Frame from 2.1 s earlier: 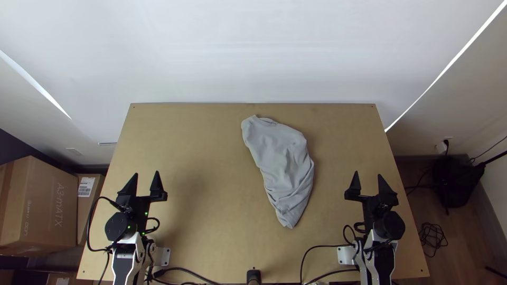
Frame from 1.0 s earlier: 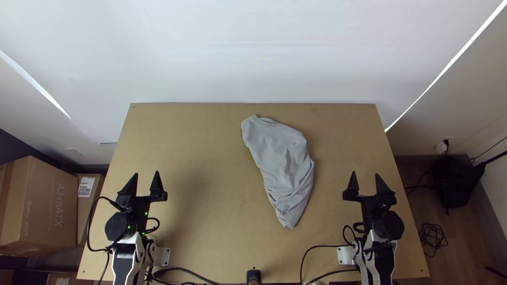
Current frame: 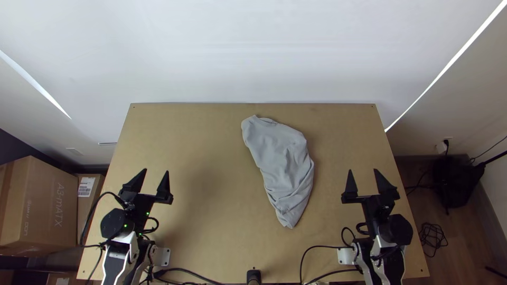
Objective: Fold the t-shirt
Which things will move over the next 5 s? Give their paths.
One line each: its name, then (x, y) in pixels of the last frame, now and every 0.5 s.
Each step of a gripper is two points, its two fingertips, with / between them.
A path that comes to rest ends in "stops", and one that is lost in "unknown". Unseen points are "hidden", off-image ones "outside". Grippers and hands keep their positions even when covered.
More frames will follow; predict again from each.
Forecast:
grey t-shirt: (282, 165) (282, 165) (282, 165) (282, 165) (282, 165) (282, 165) (282, 165) (282, 164) (280, 163) (275, 161) (266, 162)
robot's left gripper: (148, 168)/(172, 172) (188, 143)/(210, 161) (252, 174)/(266, 195) (269, 207)/(284, 222) (276, 219)/(293, 233) (278, 218)/(296, 232) (277, 211)/(294, 225) (279, 202)/(295, 217) (264, 174)/(283, 186) (249, 167)/(249, 167) (219, 158)/(219, 158)
robot's right gripper: (348, 169)/(375, 167) (350, 150)/(379, 147) (350, 145)/(376, 144) (347, 151)/(371, 155) (353, 152)/(376, 158) (357, 154)/(380, 161) (357, 156)/(381, 163) (357, 160)/(380, 166) (355, 150)/(376, 158) (333, 119)/(352, 128) (303, 113)/(318, 125)

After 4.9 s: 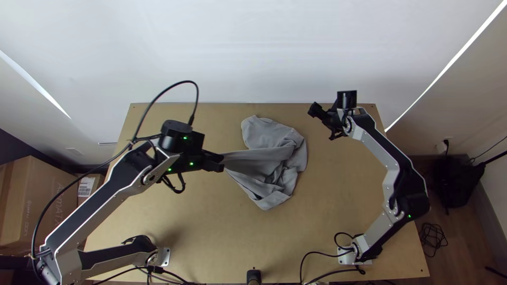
grey t-shirt: (268, 162) (261, 163) (255, 164) (249, 164) (245, 165) (243, 165) (245, 157) (256, 139) (267, 121) (268, 182) (260, 206)
robot's left gripper: (224, 159)/(224, 159) (198, 154)/(198, 154) (177, 150)/(177, 150) (168, 153)/(171, 153) (156, 157)/(178, 158) (162, 158)/(162, 158) (147, 142)/(147, 142) (121, 103)/(121, 103) (57, 90)/(57, 90) (30, 153)/(30, 153) (130, 166)/(150, 166)
robot's right gripper: (307, 109)/(322, 120) (289, 123)/(304, 135) (297, 138)/(312, 150) (294, 147)/(309, 158) (286, 152)/(301, 162) (286, 149)/(302, 157) (310, 125)/(325, 135) (354, 67)/(370, 77) (453, 44)/(471, 48) (488, 108)/(500, 97) (342, 131)/(358, 135)

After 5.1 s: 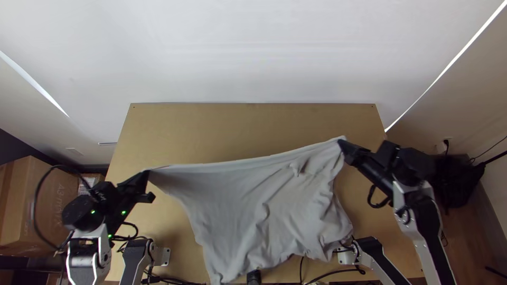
grey t-shirt: (258, 207) (255, 195) (255, 180) (255, 168) stops
robot's left gripper: (141, 170)/(160, 170) (168, 148)/(168, 148) (175, 123)/(177, 122) (171, 113)/(187, 109) (147, 96)/(166, 91) (162, 120)/(176, 110) (148, 126)/(161, 114) (141, 129)/(156, 119) (142, 133)/(157, 123) (142, 134)/(157, 125) (141, 136)/(157, 127)
robot's right gripper: (330, 136)/(346, 140) (303, 131)/(318, 137) (294, 112)/(308, 118) (296, 98)/(311, 104) (336, 83)/(352, 93) (369, 116)/(383, 129) (350, 154)/(365, 167) (336, 177)/(351, 185) (332, 176)/(348, 183) (325, 178)/(341, 184) (324, 178)/(340, 184)

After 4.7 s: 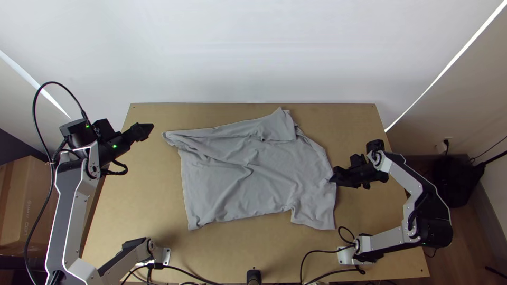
grey t-shirt: (254, 171) (254, 171) (255, 171) (255, 171) (255, 171) (255, 171) (253, 162) (251, 146) (248, 131) (254, 101) (255, 88)
robot's left gripper: (141, 135)/(157, 125) (143, 142)/(161, 138) (161, 195)/(176, 207) (168, 223)/(183, 237) (179, 228)/(196, 241) (185, 224)/(202, 237) (191, 215)/(206, 229) (172, 187)/(191, 193) (140, 129)/(166, 131) (113, 73)/(143, 73) (52, 40)/(92, 37)
robot's right gripper: (324, 178)/(340, 185) (324, 178)/(340, 184) (326, 177)/(342, 183) (327, 177)/(343, 183) (327, 177)/(343, 183) (328, 176)/(344, 183) (330, 176)/(346, 182) (339, 168)/(355, 175) (345, 110)/(364, 111) (366, 46)/(389, 52) (439, 18)/(468, 24)

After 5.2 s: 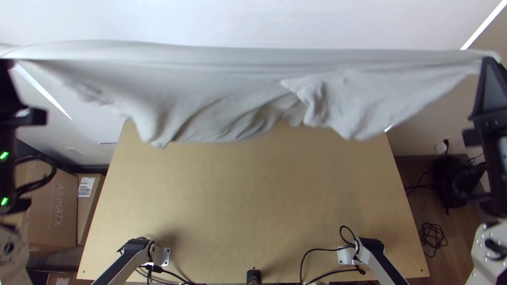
grey t-shirt: (253, 89) (252, 180) (255, 214) (254, 205) (255, 194) (257, 177) (258, 166) (258, 166) (258, 169) stops
robot's left gripper: outside/(27, 39) (16, 102)/(58, 99) (159, 159)/(159, 159) (175, 149)/(175, 149) (182, 133)/(182, 133) (179, 122)/(194, 121) (178, 114)/(193, 112) (175, 123)/(192, 120) (182, 134)/(185, 133) (177, 146)/(194, 143) (168, 148)/(186, 143)
robot's right gripper: (478, 47)/(506, 49) (460, 78)/(480, 76) (333, 143)/(350, 150) (320, 138)/(335, 146) (314, 121)/(329, 128) (313, 107)/(327, 114) (314, 99)/(329, 106) (317, 105)/(332, 113) (318, 120)/(334, 127) (318, 130)/(334, 138) (332, 138)/(349, 146)

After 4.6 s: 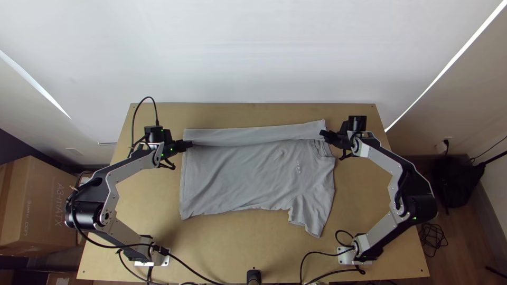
grey t-shirt: (258, 171) (258, 171) (258, 171) (258, 171) (258, 171) (258, 171) (258, 171) (259, 170) (260, 169) (263, 165) (265, 161)
robot's left gripper: (177, 146)/(194, 143) (165, 147)/(183, 142) (148, 146)/(167, 141) (147, 147)/(167, 142) (156, 170)/(176, 170) (161, 205)/(177, 217) (179, 209)/(193, 224) (179, 210)/(193, 225) (174, 201)/(189, 215) (173, 193)/(188, 207) (175, 179)/(191, 193)
robot's right gripper: (318, 132)/(334, 140) (334, 143)/(352, 151) (329, 185)/(348, 191) (323, 187)/(340, 194) (321, 190)/(337, 198) (322, 190)/(339, 197) (330, 194)/(330, 194) (322, 191)/(339, 198) (330, 189)/(344, 197) (343, 182)/(343, 182) (343, 175)/(343, 175)

